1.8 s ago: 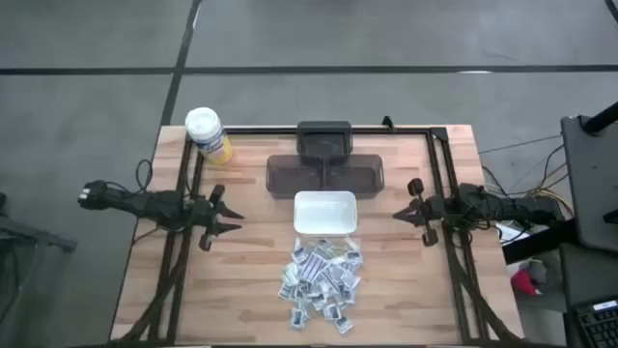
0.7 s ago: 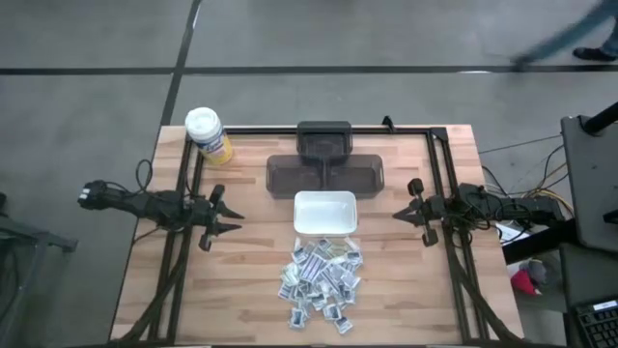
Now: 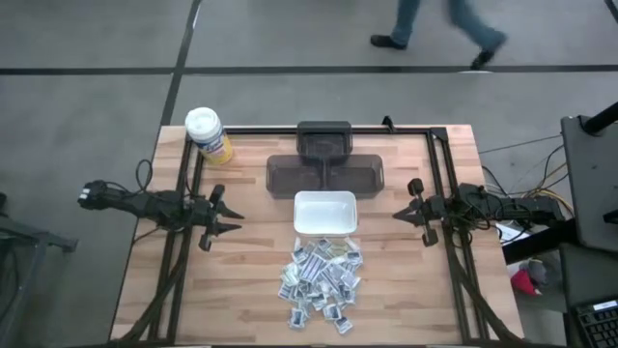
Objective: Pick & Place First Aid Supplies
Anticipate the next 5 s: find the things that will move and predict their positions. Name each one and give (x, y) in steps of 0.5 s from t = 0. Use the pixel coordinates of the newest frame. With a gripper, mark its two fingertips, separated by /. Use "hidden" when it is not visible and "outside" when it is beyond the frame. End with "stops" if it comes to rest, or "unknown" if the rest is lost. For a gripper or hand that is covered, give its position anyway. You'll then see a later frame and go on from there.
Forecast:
robot's right gripper: (392, 217)/(392, 217) (392, 217)/(392, 217) (391, 208)/(391, 208) (390, 200)/(390, 200) (390, 198)/(390, 198) (400, 202)/(400, 202) (394, 236)/(394, 236) (381, 248)/(382, 248) (362, 256)/(364, 254) (360, 265)/(364, 259) (362, 267)/(363, 260)

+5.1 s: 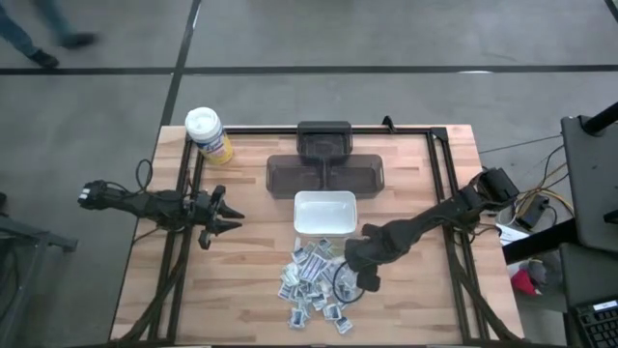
robot's right gripper: (358, 268)/(359, 260) (356, 269)/(355, 262) (356, 269)/(355, 260) (355, 270)/(354, 261) (355, 269)/(354, 262) (355, 268)/(355, 263) (358, 266)/(358, 263) (356, 267)/(356, 264) (355, 266)/(355, 264) (346, 268)/(346, 265) (325, 262)/(325, 259)

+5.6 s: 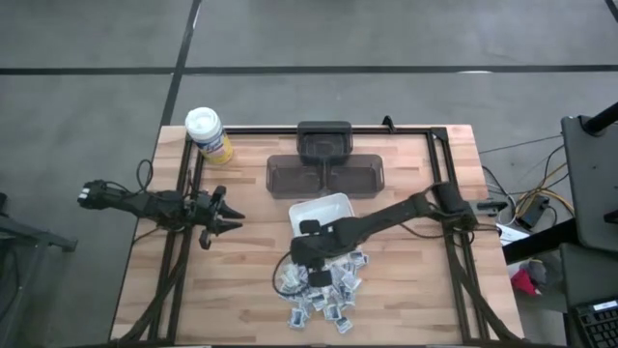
robot's right gripper: (303, 259)/(302, 257) (300, 248)/(300, 246) (299, 241)/(299, 238) (335, 263)/(334, 261) (362, 269)/(362, 266) (363, 262)/(366, 255) (359, 247)/(362, 240) (355, 243)/(359, 236) (357, 244)/(361, 236) (359, 243)/(364, 236) (375, 238)/(380, 230)

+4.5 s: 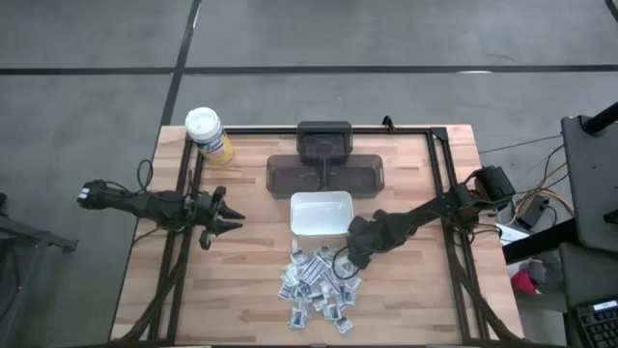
robot's right gripper: (359, 243)/(364, 236) (375, 238)/(380, 230) (373, 245)/(377, 237) (372, 242)/(377, 234) (372, 244)/(377, 237) (374, 242)/(376, 239) (375, 248)/(376, 246) (366, 242)/(367, 241) (359, 172)/(360, 171) (347, 127)/(348, 125) (336, 126)/(337, 125)

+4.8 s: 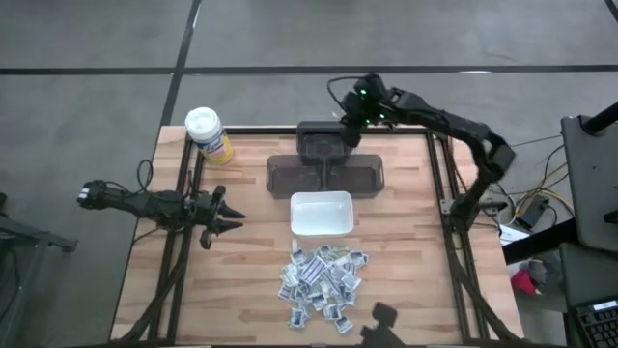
small white packet: (336, 115) (331, 130) (332, 132) stops
robot's right gripper: (339, 123)/(340, 122) (335, 135)/(335, 134) (332, 134)/(332, 131) (341, 148)/(343, 141) (361, 179)/(362, 172) (367, 226)/(369, 221) (357, 247)/(361, 242) (349, 252)/(352, 246) (347, 250)/(352, 245) (344, 251)/(349, 247) (342, 253)/(348, 249)

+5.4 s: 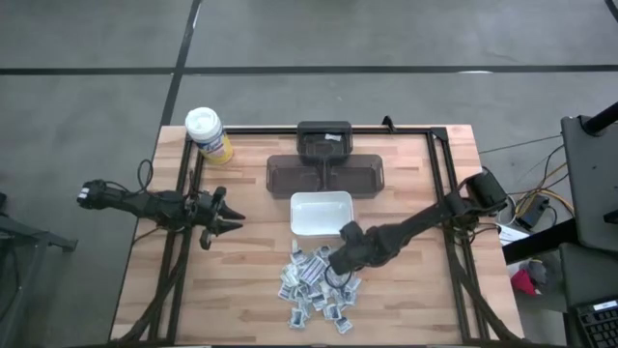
robot's right gripper: (342, 252)/(347, 248) (342, 252)/(348, 249) (342, 252)/(348, 250) (345, 250)/(351, 248) (346, 253)/(352, 250) (345, 255)/(351, 252) (347, 265)/(355, 259) (346, 263)/(355, 258) (346, 265)/(353, 261) (345, 266)/(350, 262) (345, 265)/(348, 263)

